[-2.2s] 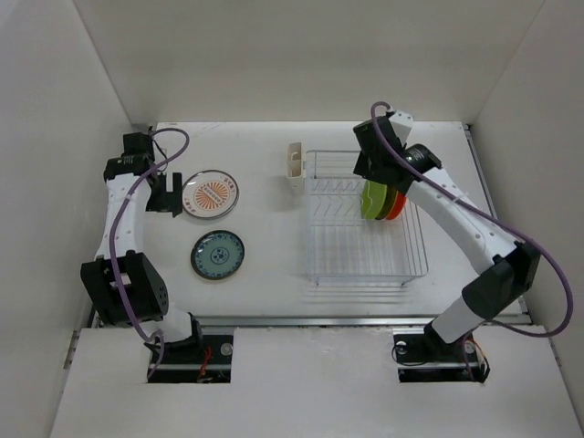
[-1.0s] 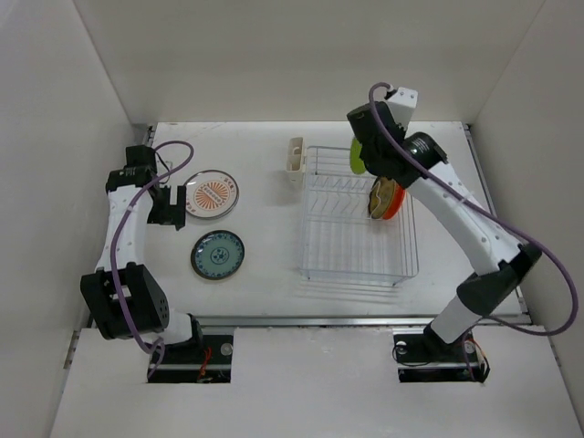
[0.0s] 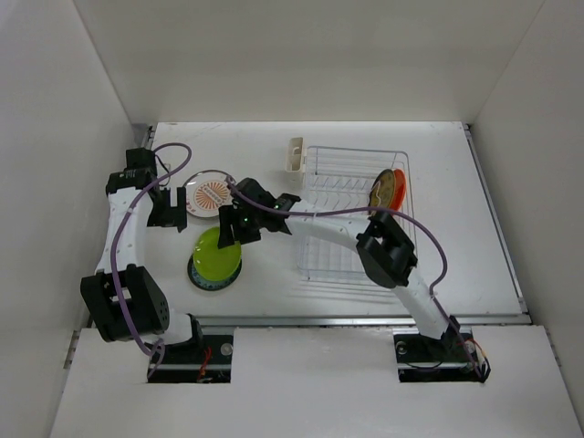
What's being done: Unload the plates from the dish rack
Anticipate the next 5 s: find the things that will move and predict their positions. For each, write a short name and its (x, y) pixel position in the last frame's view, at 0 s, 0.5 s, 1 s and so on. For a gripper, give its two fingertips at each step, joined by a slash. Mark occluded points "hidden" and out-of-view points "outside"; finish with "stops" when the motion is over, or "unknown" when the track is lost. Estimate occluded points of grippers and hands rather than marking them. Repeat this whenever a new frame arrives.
lime green plate: (217, 255) (216, 259) (211, 267) stops
yellow patterned plate with brown rim: (381, 194) (381, 194) (381, 194) (382, 194) (383, 192) (383, 191) (381, 194) (381, 194) (384, 190) (363, 157) (234, 235)
robot's right gripper: (219, 247)/(235, 244) (218, 259)/(238, 251) (243, 234)/(271, 226) (373, 168)/(399, 176) (394, 197)/(401, 198) (398, 187)/(408, 189) (391, 182)/(404, 185) (389, 184)/(399, 186) (398, 189)/(398, 189) (394, 148)/(395, 148) (250, 224)/(250, 224)

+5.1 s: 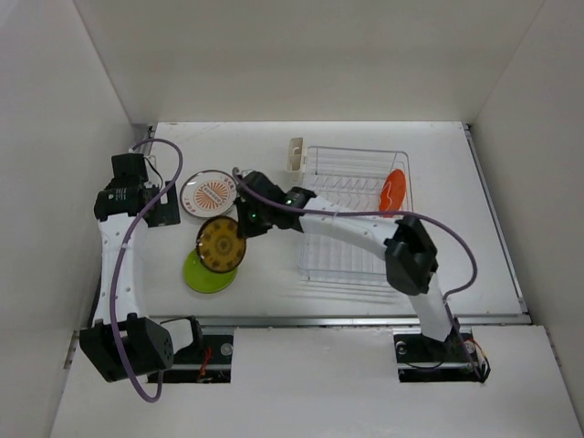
yellow patterned plate with brown rim: (221, 244) (210, 264) (210, 266) (210, 266) (210, 266) (210, 266) (210, 266) (210, 266) hidden hidden hidden
orange plate: (392, 194) (392, 194) (392, 194) (392, 194) (393, 193) (387, 181) (328, 166) (216, 247) (209, 264) stops
robot's left gripper: (130, 226)/(170, 221) (130, 228)/(170, 223) (132, 229)/(171, 224) (136, 230)/(174, 228) (138, 236)/(176, 234) (140, 238)/(178, 236) (154, 241)/(190, 240) (130, 239)/(168, 236) (128, 239)/(166, 235) (105, 237)/(144, 229) (91, 245)/(129, 233)
robot's right gripper: (240, 234)/(240, 233) (218, 257)/(239, 251) (231, 260)/(255, 250) (363, 161)/(393, 171) (400, 186)/(410, 189) (415, 182)/(415, 182) (354, 163)/(354, 163) (238, 240)/(238, 240) (223, 257)/(243, 251) (279, 215)/(313, 216) (386, 226)/(418, 241)

